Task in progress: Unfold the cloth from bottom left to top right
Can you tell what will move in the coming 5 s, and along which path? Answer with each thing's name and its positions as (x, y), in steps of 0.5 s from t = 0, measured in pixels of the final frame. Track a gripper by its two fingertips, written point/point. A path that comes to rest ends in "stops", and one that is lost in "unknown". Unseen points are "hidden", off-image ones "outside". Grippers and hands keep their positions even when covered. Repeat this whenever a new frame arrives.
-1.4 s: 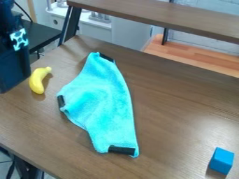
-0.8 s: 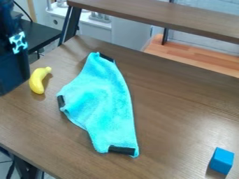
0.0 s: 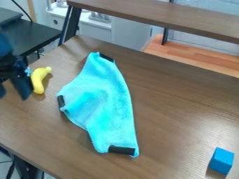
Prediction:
turquoise cloth with black tabs: (102, 105) (102, 105) (102, 105) (102, 105) (103, 105) (103, 105) (103, 105) (104, 107) (105, 109) (113, 100) (122, 99)
black robot gripper: (25, 99)/(1, 98) (34, 90)/(11, 96) (43, 92)/(22, 99) (51, 94)/(33, 102) (57, 98)/(45, 103) (63, 101)/(57, 105) (68, 99)/(65, 101) (78, 88)/(75, 90) (115, 80)/(111, 81) (148, 73)/(144, 74) (172, 76)/(168, 76)

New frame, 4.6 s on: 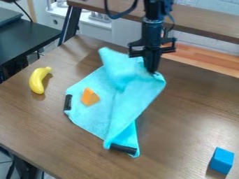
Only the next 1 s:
turquoise cloth with black tabs: (114, 99) (125, 99) (134, 104)
black robot gripper: (154, 72)/(150, 73) (176, 77)/(172, 77) (188, 79)/(184, 79)

